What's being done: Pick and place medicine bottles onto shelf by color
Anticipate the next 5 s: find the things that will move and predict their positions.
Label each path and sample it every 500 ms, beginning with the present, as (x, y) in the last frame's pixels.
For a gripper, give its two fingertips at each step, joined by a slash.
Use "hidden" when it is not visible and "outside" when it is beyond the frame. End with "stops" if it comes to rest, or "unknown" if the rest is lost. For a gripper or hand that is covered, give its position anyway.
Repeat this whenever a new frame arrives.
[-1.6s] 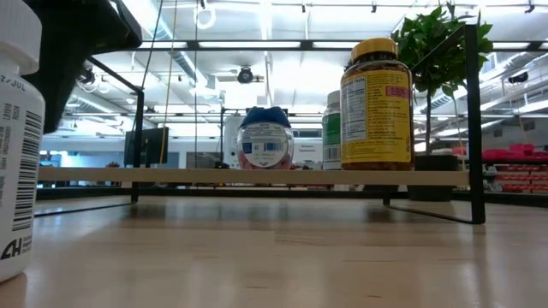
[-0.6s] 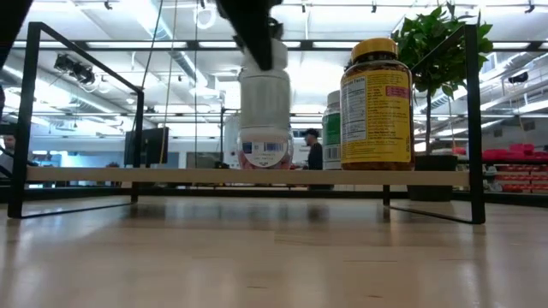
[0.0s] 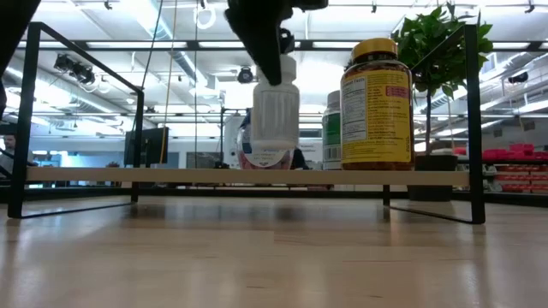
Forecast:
white bottle with black text label: (275, 104) (271, 115) (267, 124) stops
robot's left gripper: (283, 98)/(277, 88) (281, 115)/(275, 107) (276, 116)/(267, 104) (203, 39)/outside outside outside outside outside outside outside outside

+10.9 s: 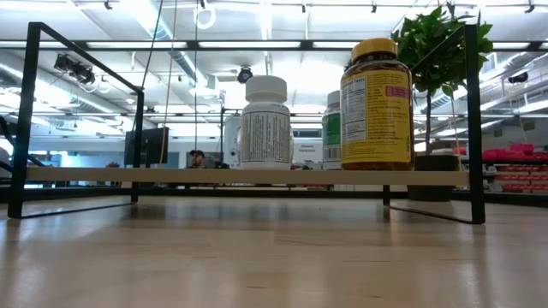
robot's left gripper: outside outside outside outside outside outside (130, 32)/outside outside outside outside outside

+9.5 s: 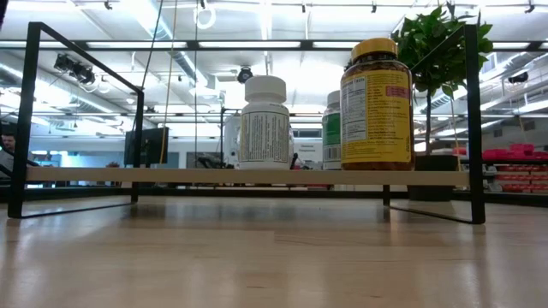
white bottle with teal-striped label: hidden hidden hidden hidden hidden (202, 54) (194, 95) (183, 137) (174, 142) (169, 144) (169, 144)
robot's left gripper: outside outside outside outside outside (210, 22)/(203, 5) (172, 112)/(162, 106) (192, 123)/(184, 119) (183, 132)/(173, 129) (185, 133)/(174, 128) (192, 111)/(183, 102)

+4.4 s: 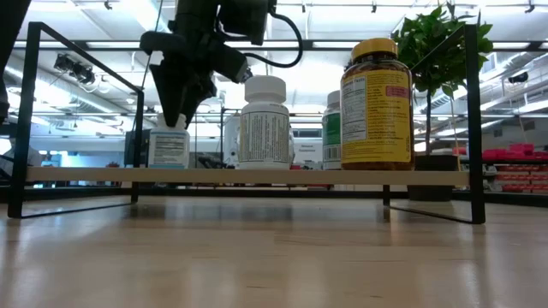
robot's left gripper: (185, 132)/(175, 128) (183, 121)/(172, 115) (230, 40)/(230, 17) outside outside outside outside outside outside outside outside

